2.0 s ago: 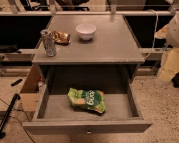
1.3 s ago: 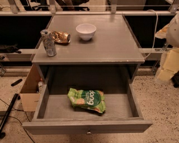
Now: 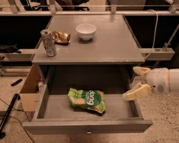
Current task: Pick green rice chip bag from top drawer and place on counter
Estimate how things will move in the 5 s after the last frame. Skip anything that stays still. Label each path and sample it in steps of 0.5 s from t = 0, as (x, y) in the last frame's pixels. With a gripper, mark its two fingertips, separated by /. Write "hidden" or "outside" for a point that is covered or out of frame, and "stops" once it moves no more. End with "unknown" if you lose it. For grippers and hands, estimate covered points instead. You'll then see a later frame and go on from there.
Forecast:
green rice chip bag: (87, 100) (87, 100) (87, 100) (87, 100) (87, 100) (87, 100) (87, 100) (87, 100) (87, 100) (86, 101) (83, 103)
robot gripper: (134, 68)/(123, 97) (126, 70)/(115, 99) (119, 71)/(108, 101) (109, 76)/(97, 106) (98, 83)/(86, 111) (91, 85)/(79, 111) (88, 85)/(76, 109) (92, 86)/(80, 111) (94, 89)/(84, 113) (94, 92)/(85, 111) (91, 95)/(86, 107)

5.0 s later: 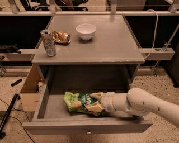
green rice chip bag: (83, 103) (84, 103) (85, 101) (94, 90) (107, 79) (108, 75) (110, 62) (112, 56) (111, 48) (110, 40) (110, 38)
robot gripper: (91, 95)/(86, 107) (90, 96)/(87, 104) (90, 94)/(88, 102) (100, 83)/(98, 90) (115, 71)/(112, 77) (116, 66)/(113, 73) (118, 53)/(116, 60) (120, 47)/(118, 54) (119, 39)/(117, 46) (117, 31)/(115, 36) (116, 30)/(114, 35)

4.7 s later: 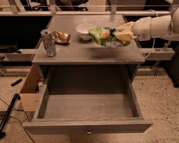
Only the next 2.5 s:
green rice chip bag: (109, 37) (110, 39) (110, 40) stops
robot gripper: (116, 29)/(114, 34) (116, 30)/(114, 35) (115, 33)/(113, 37) (115, 34)/(113, 39) (115, 34)/(113, 39) (121, 27)/(113, 48)

